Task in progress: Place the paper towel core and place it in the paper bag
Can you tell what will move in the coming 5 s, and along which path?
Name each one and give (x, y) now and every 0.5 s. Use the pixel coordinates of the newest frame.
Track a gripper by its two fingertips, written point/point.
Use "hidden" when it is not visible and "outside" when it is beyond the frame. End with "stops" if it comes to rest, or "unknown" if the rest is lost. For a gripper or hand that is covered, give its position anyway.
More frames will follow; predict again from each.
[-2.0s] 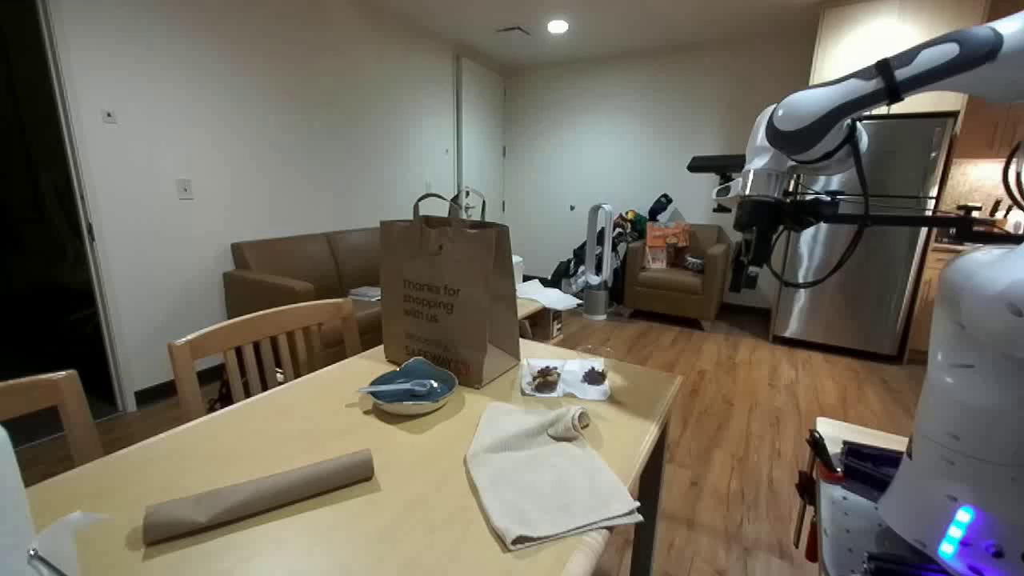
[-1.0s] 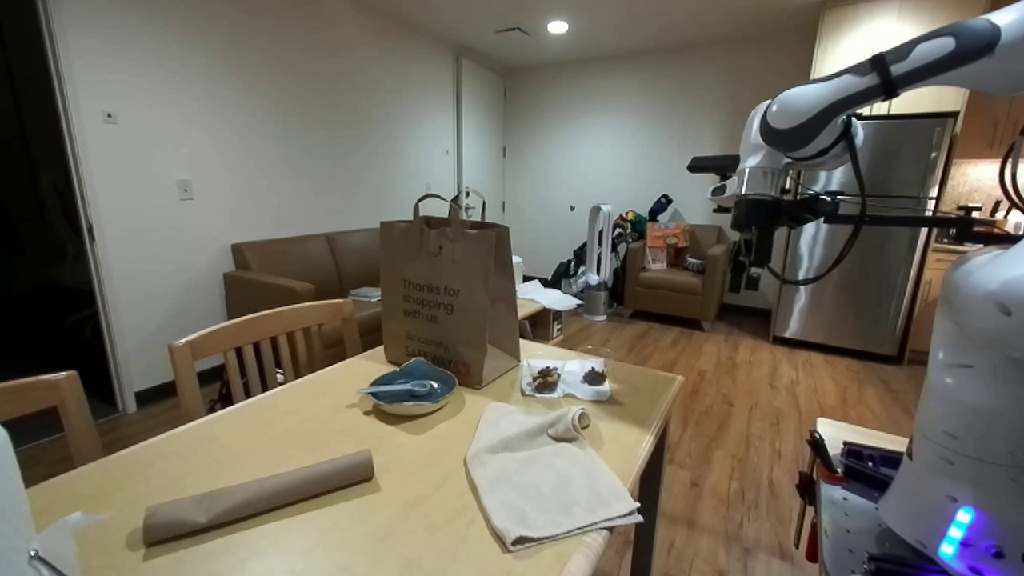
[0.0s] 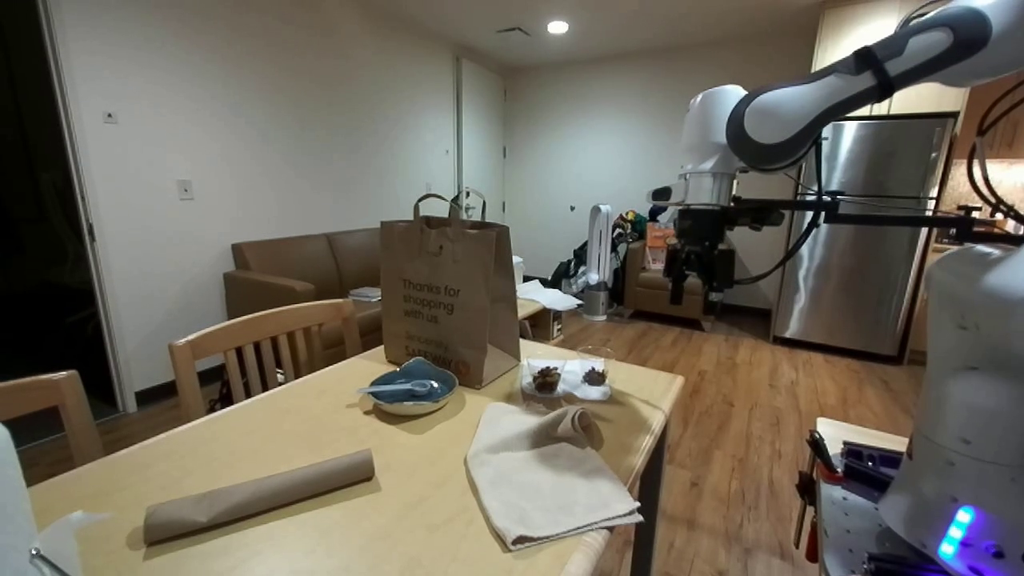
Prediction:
gripper: (677, 305)/(707, 315) (628, 295)/(662, 316) (524, 308)/(555, 345) (490, 311)/(517, 351) (444, 357)/(486, 397) (415, 360)/(452, 396) (409, 390)/(442, 423) (383, 397)/(411, 430) (387, 409)/(419, 438) (362, 410)/(394, 439) (390, 437)/(425, 460)

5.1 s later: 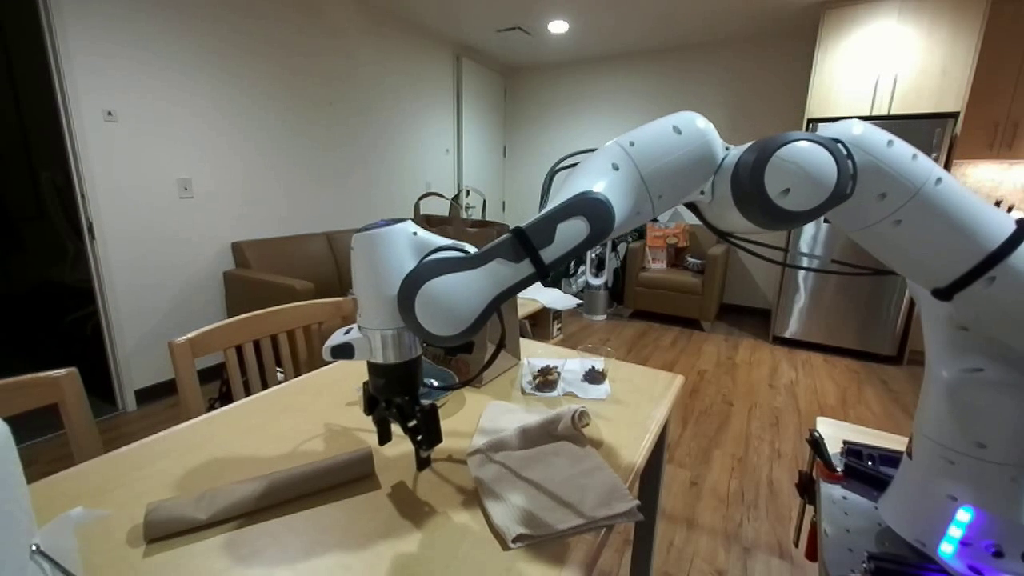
brown cardboard paper towel core: (259, 496) (259, 496) (259, 496) (259, 496) (259, 496) (259, 493) (263, 478) (266, 430) (265, 347) (264, 241) (279, 199)
gripper: (388, 442)/(423, 466) (362, 428)/(394, 455) (376, 427)/(404, 454) (364, 421)/(388, 453) (359, 436)/(377, 475) (364, 448)/(373, 474) (365, 448)/(367, 456) (368, 409)/(368, 410) (357, 338)/(358, 339) (357, 230)/(357, 231) (362, 195)/(363, 196)

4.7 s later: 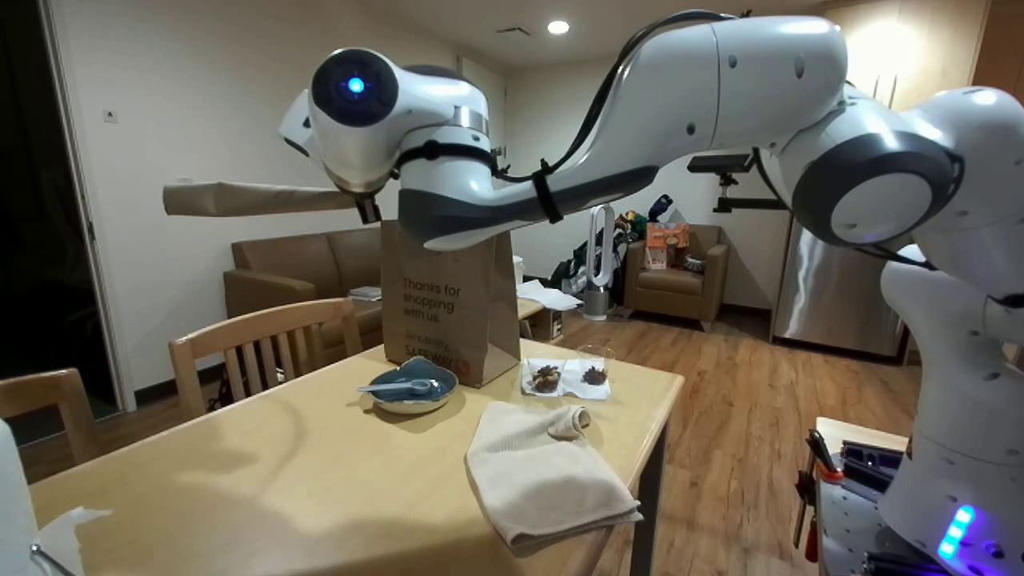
brown cardboard paper towel core: (264, 200) (292, 199) (336, 165) (345, 148) (418, 123) (476, 131) (487, 133) (521, 136) (522, 140) (529, 135) (538, 129)
gripper: (360, 194)/(360, 195) (375, 195)/(375, 196) (414, 145)/(415, 146) (416, 113)/(416, 114) (480, 88)/(480, 89) (539, 53)/(540, 54) (544, 62)/(544, 63) (565, 83)/(565, 84) (565, 89)/(566, 90) (571, 112)/(571, 113) (578, 79)/(579, 80)

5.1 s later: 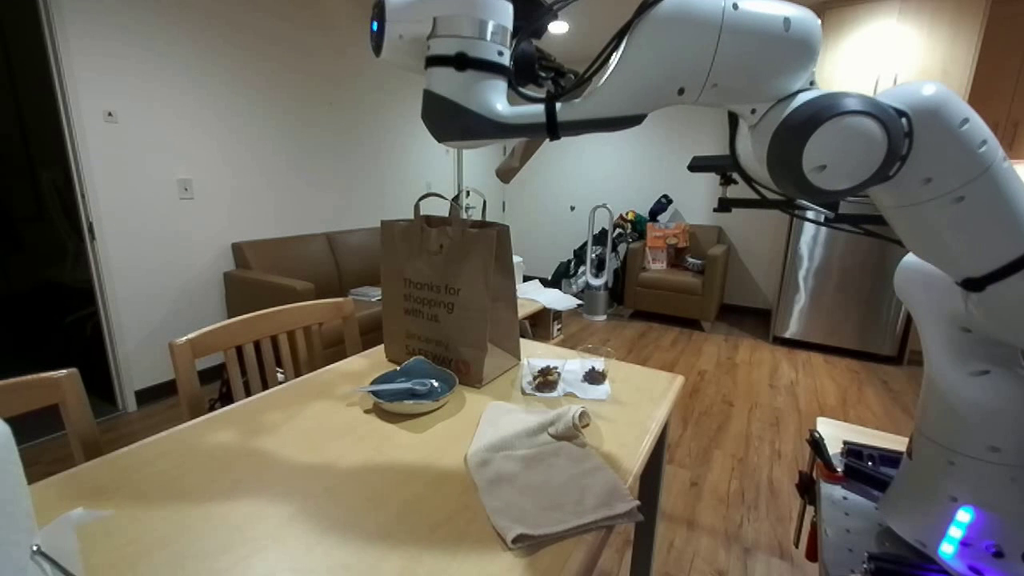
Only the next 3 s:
brown cardboard paper towel core: (539, 128) (532, 143) (526, 159) (521, 176) (524, 198) (528, 205) (522, 211)
gripper: (578, 77)/(578, 78) (566, 85)/(567, 85) (553, 107)/(554, 107) (539, 126)/(540, 126) (548, 158)/(548, 158) (548, 162)/(551, 163) (540, 160)/(558, 165)

